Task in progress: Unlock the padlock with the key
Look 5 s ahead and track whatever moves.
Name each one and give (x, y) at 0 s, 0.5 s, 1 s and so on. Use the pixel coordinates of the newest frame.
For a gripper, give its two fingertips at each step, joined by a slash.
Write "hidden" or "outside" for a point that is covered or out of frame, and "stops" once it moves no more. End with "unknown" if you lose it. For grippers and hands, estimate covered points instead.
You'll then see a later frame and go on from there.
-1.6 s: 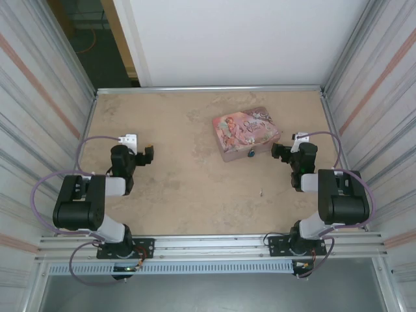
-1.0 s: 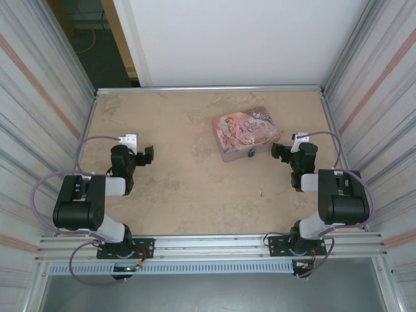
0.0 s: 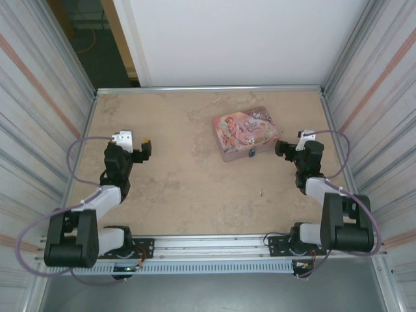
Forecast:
pink illustrated tin box: (246, 133) (246, 133) (246, 133) (245, 133) (239, 135) (226, 140) (210, 143) stops
small blue padlock: (252, 153) (253, 152) (253, 152) (252, 153) (243, 155) (228, 160) (209, 164) (205, 164) stops
robot's left gripper: (122, 139)/(146, 140) (144, 137)/(163, 133) (193, 135)/(209, 132) (214, 138)/(228, 135) (215, 138)/(229, 135) (197, 141)/(212, 136) (182, 139)/(198, 134) (179, 138)/(195, 133) (165, 138)/(182, 135) (167, 167)/(183, 165) (169, 174)/(185, 170)
robot's right gripper: (281, 141)/(303, 143) (277, 131)/(295, 137) (271, 126)/(285, 134) (267, 127)/(279, 134) (259, 130)/(272, 136) (240, 144)/(253, 148) (222, 153)/(237, 155) (223, 152)/(240, 153) (242, 155)/(262, 158) (253, 176)/(270, 180) (258, 188)/(266, 190)

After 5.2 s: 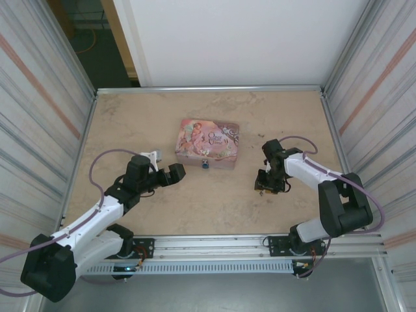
small silver key: (261, 192) (257, 185) (252, 177) (245, 167) (229, 162) (222, 161) (219, 159) (215, 155) (207, 152) stops
robot's left gripper: (169, 174)/(185, 170) (169, 175)/(185, 171) (167, 174)/(184, 170) (171, 162)/(184, 161) (201, 152)/(209, 154) (214, 152)/(221, 154) (220, 152)/(223, 153) (214, 147)/(215, 147) (207, 145)/(207, 145) stops
robot's right gripper: (258, 189)/(265, 191) (260, 195)/(264, 195) (261, 192)/(261, 192) (247, 172)/(248, 172) (229, 162)/(229, 162) (223, 163)/(223, 163) (220, 161)/(220, 161) (219, 157)/(225, 156) (209, 157)/(214, 153) (206, 156)/(209, 153) (208, 154)/(208, 154)

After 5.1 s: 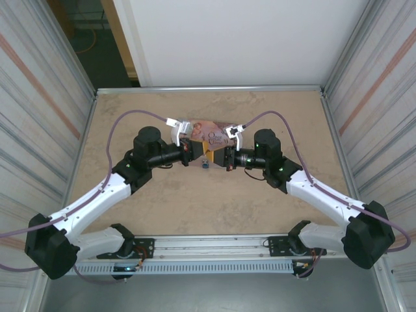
pink illustrated tin box: (207, 144) (207, 144) (207, 144) (207, 143) (207, 141) (207, 140) (207, 140) (208, 139) (210, 137) stops
small silver key: (208, 152) (215, 155) (226, 152) (227, 153) (224, 153) (221, 151) stops
robot's left gripper: (208, 145)/(208, 145) (188, 143)/(198, 148) (180, 169)/(193, 174) (185, 168)/(198, 171) (186, 156)/(198, 158) (188, 160)/(200, 164) (193, 166)/(205, 170) (199, 161)/(209, 164) (201, 158)/(208, 161) (203, 157)/(209, 158) (205, 157)/(209, 158)
robot's right gripper: (208, 154)/(208, 154) (218, 155)/(218, 155) (228, 152)/(228, 152) (229, 153)/(229, 153) (226, 152)/(226, 152) (221, 153)/(221, 153) (221, 147)/(221, 147) stops

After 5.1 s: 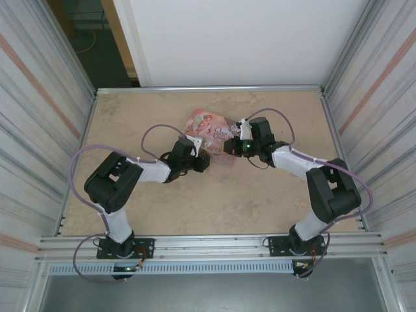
pink illustrated tin box: (213, 137) (214, 142) (214, 145) (214, 146) (213, 146) (213, 146) (212, 146) (212, 146) stops
small silver key: (221, 148) (223, 164) (223, 176) (220, 179) (218, 177) (218, 174) (217, 174) (217, 174) (216, 173) stops
robot's left gripper: (206, 159)/(209, 160) (208, 165)/(211, 165) (209, 167)/(212, 167) (209, 168)/(212, 167) (209, 169)/(212, 168) (209, 169)/(212, 168) (209, 168)/(212, 167) (209, 168)/(213, 167) (209, 167)/(212, 166) stops
robot's right gripper: (222, 147)/(222, 147) (225, 162)/(225, 161) (223, 178)/(223, 177) (221, 177)/(221, 177) (219, 177)/(219, 177) (219, 174)/(219, 174) (218, 173)/(219, 173) (217, 173)/(217, 173) (216, 172)/(216, 172) (214, 171)/(214, 171) (214, 169)/(214, 169)

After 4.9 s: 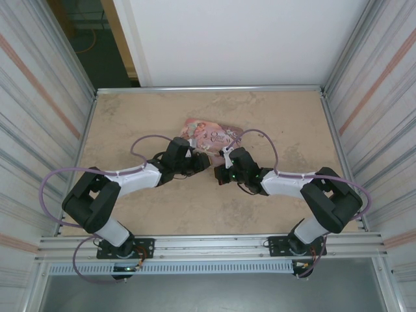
robot's left gripper: (208, 165)/(211, 164) (209, 163)/(213, 161) (210, 163)/(213, 161) (215, 167)/(218, 166) (213, 171)/(220, 168) (195, 170)/(202, 166) (190, 177)/(196, 170) (198, 177)/(202, 170) (206, 174)/(208, 168) (209, 173)/(210, 170) (210, 172)/(210, 170)
robot's right gripper: (214, 170)/(214, 170) (213, 166)/(213, 166) (213, 166)/(213, 166) (220, 171)/(220, 171) (221, 171)/(221, 171) (219, 174)/(219, 174) (214, 178)/(215, 178) stops

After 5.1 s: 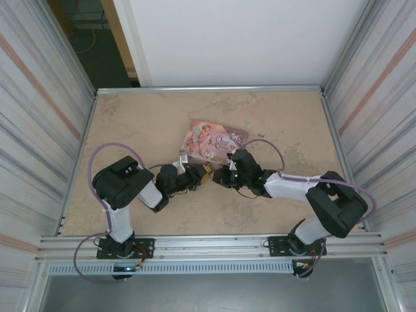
robot's left gripper: (210, 171)/(210, 170) (207, 172)/(207, 171) (202, 174)/(203, 173) (202, 173)/(202, 172) (202, 172)/(203, 171) (202, 173)/(203, 172) (202, 173)/(203, 172) (202, 173)/(203, 171) (201, 171)/(202, 170) (201, 170)/(202, 169) (203, 177)/(204, 176)
robot's right gripper: (212, 177)/(213, 178) (217, 173)/(223, 174) (218, 169)/(231, 161) (213, 186)/(227, 164) (213, 184)/(221, 166) (210, 182)/(213, 171) (207, 179)/(209, 174) (206, 177)/(207, 174) (206, 175)/(206, 174) (206, 174)/(206, 173) (208, 180)/(208, 179)

